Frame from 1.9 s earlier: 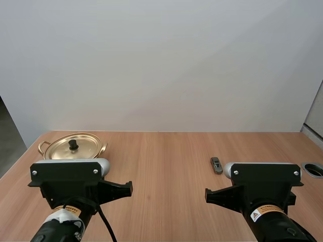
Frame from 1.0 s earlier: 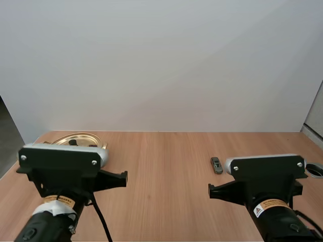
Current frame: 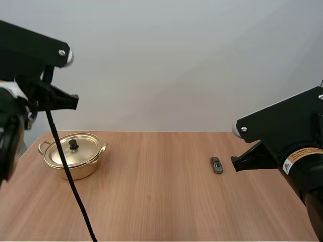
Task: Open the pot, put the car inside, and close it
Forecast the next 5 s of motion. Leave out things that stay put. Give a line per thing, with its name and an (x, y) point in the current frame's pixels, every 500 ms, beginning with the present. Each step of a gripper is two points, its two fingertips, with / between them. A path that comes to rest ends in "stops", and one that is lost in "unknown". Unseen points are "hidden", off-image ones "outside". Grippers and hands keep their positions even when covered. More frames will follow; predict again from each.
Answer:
gold pot lid with black knob: (73, 150) (73, 150) (73, 150) (73, 150) (74, 150) (73, 136) (69, 99) (58, 46) (50, 26) stops
robot's left gripper: (21, 76)/(21, 76) (24, 86)/(52, 97) (56, 119)/(77, 127) (58, 133)/(76, 141) (64, 138)/(81, 146) (69, 145)/(78, 149) (60, 99)/(71, 102) (44, 29)/(60, 34) (32, 10)/(51, 15) stops
robot's right gripper: (267, 129)/(267, 129) (253, 138)/(253, 138) (248, 145)/(248, 145) (248, 146)/(248, 146) (247, 146)/(247, 146) (248, 147)/(248, 147) (244, 145)/(244, 145) (219, 120)/(240, 115) (210, 141)/(227, 138) (210, 152)/(226, 149) (209, 161)/(223, 158)

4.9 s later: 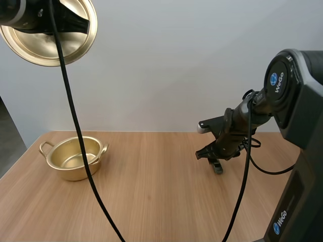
gold pot lid with black knob: (48, 25) (48, 26) (50, 17) (49, 4) (46, 7) (41, 17) (33, 53) (52, 95) (65, 127) (72, 145) (74, 150)
small dark gray toy car: (217, 165) (217, 159) (188, 135) (135, 109) (103, 138) (77, 162) (78, 167) (78, 167) (78, 167) hidden hidden
robot's left gripper: (32, 10)/(50, 16) (33, 11)/(51, 17) outside/(45, 4) outside outside outside (15, 42)/(35, 48) (36, 93)/(51, 97) (60, 123)/(71, 125) (67, 140)/(77, 142) (64, 136)/(85, 141)
robot's right gripper: (209, 160)/(224, 156) (211, 163)/(220, 159) (196, 118)/(204, 113) (125, 108)/(134, 102) (68, 147)/(75, 139) (72, 155)/(79, 146) (86, 143)/(87, 142) (143, 110)/(143, 110) (174, 67)/(174, 67) (178, 58)/(178, 58) (180, 61)/(180, 61)

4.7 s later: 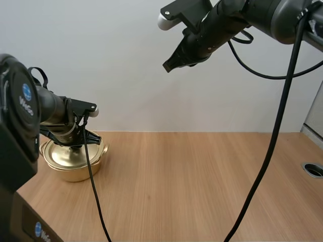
robot's left gripper: (68, 142)/(78, 143) (62, 138)/(86, 143) (65, 100)/(93, 101) (70, 141)/(101, 140) (87, 121)/(120, 125) (73, 161)/(106, 160) (76, 171)/(107, 168) (75, 169)/(107, 167) (90, 169)/(92, 169) stops
robot's right gripper: (180, 61)/(180, 61) (181, 61)/(181, 61) (215, 53)/(215, 53) (236, 62)/(236, 62) (257, 125)/(257, 125) (227, 161)/(227, 161) (232, 167)/(232, 167) (234, 167)/(234, 167) (233, 167)/(233, 167) (243, 159)/(243, 159) (248, 156)/(248, 156)

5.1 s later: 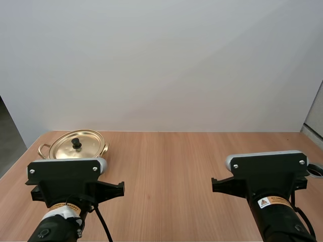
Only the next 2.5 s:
robot's right gripper: (245, 162)/(245, 162) (231, 177)/(231, 177) (232, 177)/(232, 177) (232, 177)/(232, 177) (236, 177)/(236, 177) (237, 177)/(237, 177)

